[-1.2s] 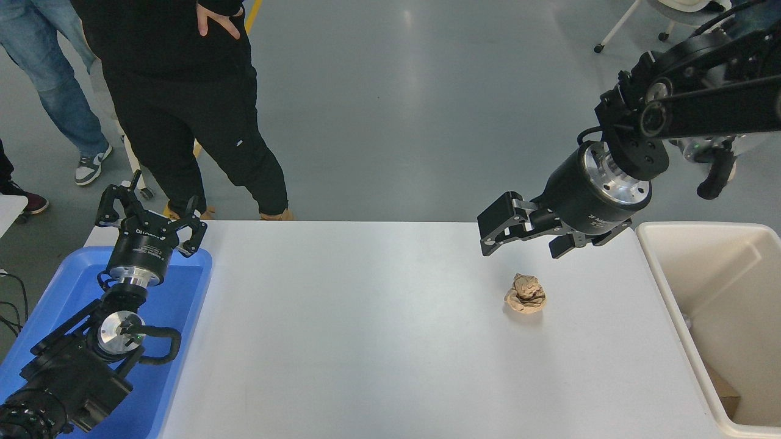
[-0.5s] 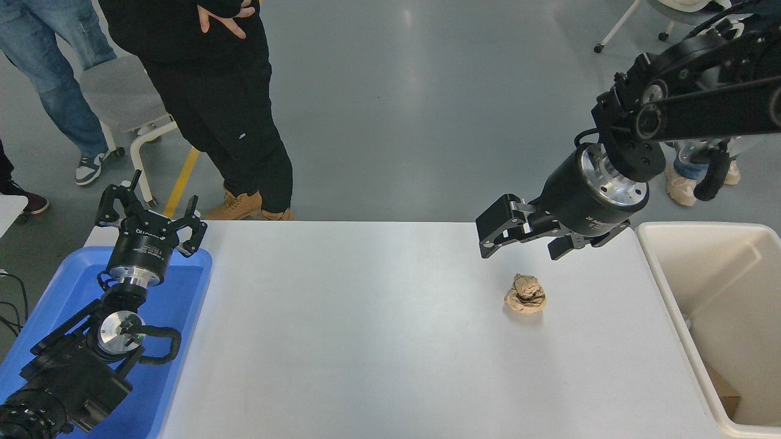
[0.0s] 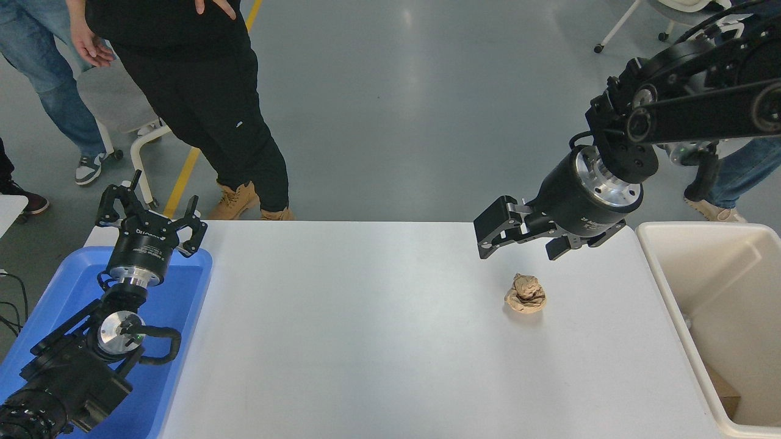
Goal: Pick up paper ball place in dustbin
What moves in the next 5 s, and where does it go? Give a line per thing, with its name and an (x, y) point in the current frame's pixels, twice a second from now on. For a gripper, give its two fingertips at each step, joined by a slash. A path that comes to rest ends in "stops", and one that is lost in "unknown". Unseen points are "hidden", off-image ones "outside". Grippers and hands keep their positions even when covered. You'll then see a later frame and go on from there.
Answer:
crumpled brown paper ball: (526, 295) (526, 295) (526, 295) (526, 295) (526, 295) (526, 295) (526, 295) (525, 295) (525, 288) (543, 245) (572, 182)
robot's right gripper: (485, 249)/(547, 250) (485, 246)/(547, 247) (487, 239)/(549, 241) (485, 231)/(543, 234) (485, 226)/(534, 229) (502, 244)/(547, 249) (503, 268)/(546, 277) (507, 283)/(547, 291) (522, 300)/(522, 300) (549, 250)/(549, 250) (577, 177)/(577, 177)

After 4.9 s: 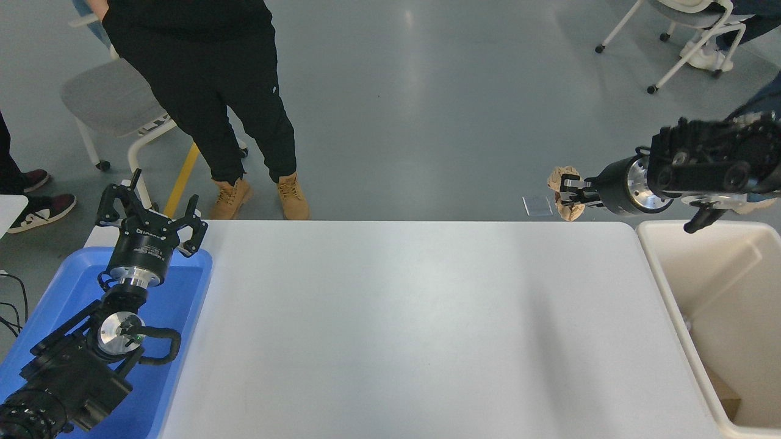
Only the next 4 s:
crumpled brown paper ball: (566, 193) (598, 141) (678, 133) (769, 189) (767, 267) (741, 305) hidden hidden hidden
robot's right gripper: (571, 197)/(571, 197) (600, 146)/(600, 146) (692, 128)/(692, 128) outside (772, 273)/(772, 273) (748, 273)/(777, 317) (753, 250)/outside (729, 112)/(759, 155) (581, 89)/(629, 117)

